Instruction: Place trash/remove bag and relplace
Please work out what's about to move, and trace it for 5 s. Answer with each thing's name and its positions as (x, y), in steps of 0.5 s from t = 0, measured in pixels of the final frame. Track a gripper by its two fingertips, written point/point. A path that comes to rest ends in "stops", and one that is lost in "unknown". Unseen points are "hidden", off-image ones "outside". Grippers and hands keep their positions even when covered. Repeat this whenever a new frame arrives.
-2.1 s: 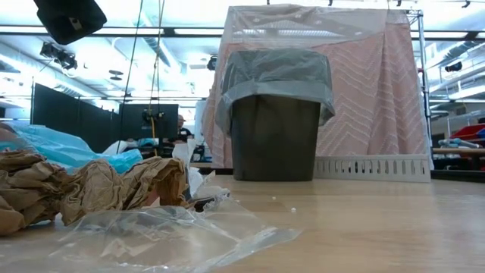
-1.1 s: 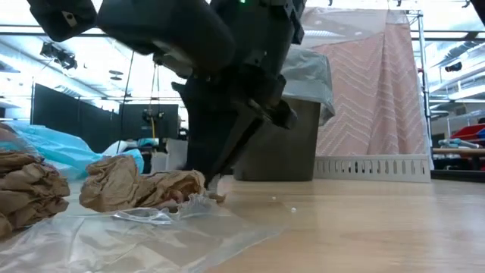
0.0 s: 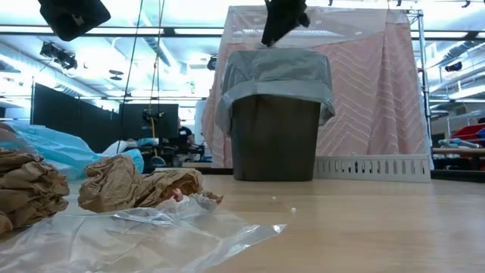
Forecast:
long crumpled brown paper with red stain: (140, 188) (137, 187) (133, 186) (140, 180) (186, 158) (214, 33) (249, 28) hidden hidden hidden hidden
robot's left gripper: (105, 19)/outside outside (175, 106)/(157, 90) (138, 204)/(111, 203) (192, 145)/(191, 145) (218, 7)/(218, 7) (249, 22)/(250, 22) (270, 63)/(271, 61) (228, 2)/outside outside (55, 63)/(14, 27)
robot's right gripper: (264, 43)/(267, 45) (271, 27)/(275, 34) (279, 18)/(281, 26) (286, 21)/(287, 29) (315, 32)/(313, 37) (318, 25)/(318, 30) (325, 14)/(325, 20) (328, 10)/(327, 16) (328, 9)/(327, 17) (328, 8)/(327, 17) (330, 3)/(328, 15)

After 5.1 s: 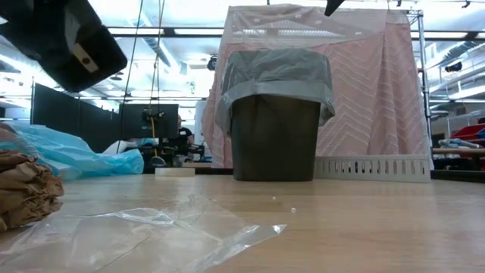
brown paper wad: (27, 190) (27, 190) hidden (133, 115) (235, 15) (242, 13) hidden hidden hidden hidden hidden
clear plastic bag: (136, 239) (136, 239) (136, 239) (136, 239) (136, 239) (136, 239) (136, 239) (136, 239) (136, 239) (127, 240) (102, 244)
robot's left gripper: (60, 64)/(21, 26) (56, 180)/(17, 166) outside (183, 105)/(183, 105) outside (264, 41)/(265, 41) (265, 40)/(268, 34) outside outside outside outside
robot's right gripper: (331, 2)/(328, 15) outside/(329, 12) outside/(329, 12) (328, 11)/(326, 19) (328, 23)/(327, 29) (330, 33)/(329, 36) (330, 25)/(327, 35) outside outside/(170, 1) (244, 230)/(176, 193) (151, 268)/(155, 240)

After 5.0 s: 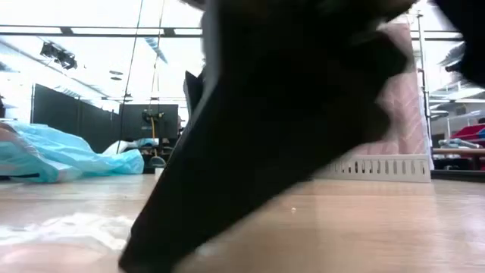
clear plastic bag: (102, 244) (145, 150) (244, 17) (262, 41) (263, 61) hidden hidden hidden hidden hidden hidden
robot's left gripper: outside outside outside outside outside outside (230, 41)/(237, 31) (207, 14)/(211, 2) stops
robot's right gripper: (151, 268)/(155, 240) (164, 157)/(164, 157) outside (263, 36)/(263, 36) (260, 58)/(262, 60) (320, 29)/(326, 32) (357, 66)/(365, 70) (331, 87)/(342, 97) (322, 97)/(332, 106) (327, 106)/(327, 106) (322, 48)/(322, 48)

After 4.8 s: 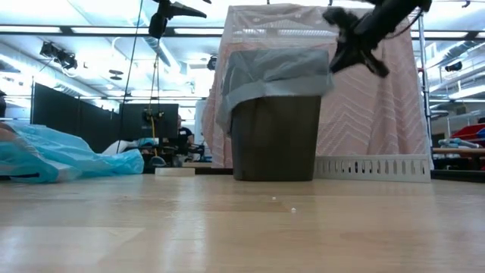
translucent grey bin liner: (274, 82) (277, 85) (277, 85) (277, 85) (275, 83) (270, 80) (266, 77) (258, 71) (262, 71) stops
robot's left gripper: (207, 16)/(211, 3) (214, 4)/outside (214, 4)/outside (214, 3)/outside (214, 3)/outside (229, 1)/outside (269, 20)/(271, 6) (289, 28)/(291, 15) (302, 38)/(304, 25) (302, 24)/(303, 10) (302, 23)/(303, 9)
robot's right gripper: (326, 78)/(326, 78) (329, 46)/(329, 46) (339, 84)/(351, 93) (328, 101)/(338, 107) (332, 110)/(332, 110) (311, 52)/(311, 52) (300, 39)/(300, 39) (285, 13)/(285, 13) outside outside/(330, 5) (305, 22)/(313, 34)

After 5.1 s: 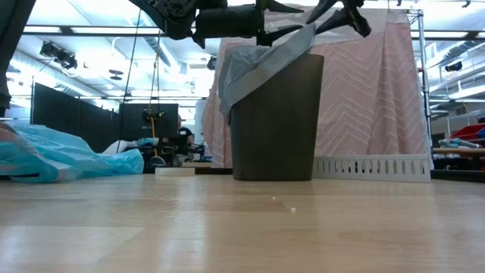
translucent grey bin liner: (262, 71) (259, 61) (258, 49) (260, 52) (264, 54) (266, 53) (268, 52) (272, 54) (268, 57) (264, 57) (260, 55)
robot's left gripper: (302, 23)/(303, 9) (294, 36)/(296, 23) (293, 47)/(296, 35) (292, 57)/(296, 45) outside (291, 63)/(294, 50) (287, 27)/(285, 13) (278, 34)/(277, 22) outside (294, 15)/(294, 14) (289, 40)/(289, 40)
robot's right gripper: (306, 25)/(313, 34) (296, 4)/(296, 4) outside outside (307, 5)/(307, 5) (305, 2)/(305, 2) (316, 15)/(316, 15) (323, 12)/(323, 12) (320, 20)/(320, 20) (301, 22)/(301, 22) outside

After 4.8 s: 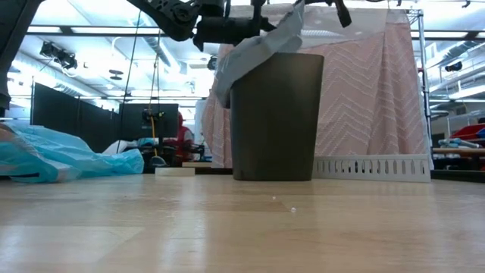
translucent grey bin liner: (261, 57) (260, 52) (259, 46) (259, 44) stops
dark trash bin: (275, 117) (273, 117) (265, 116) stops
robot's left gripper: (292, 34)/(292, 34) (290, 60)/(290, 59) (290, 77)/(290, 77) (293, 67)/(293, 67) (293, 67)/(293, 66) (293, 67)/(293, 67) (293, 68)/(293, 68) (293, 71)/(293, 70) stops
robot's right gripper: (293, 6)/(293, 6) outside outside outside outside outside outside outside outside outside outside

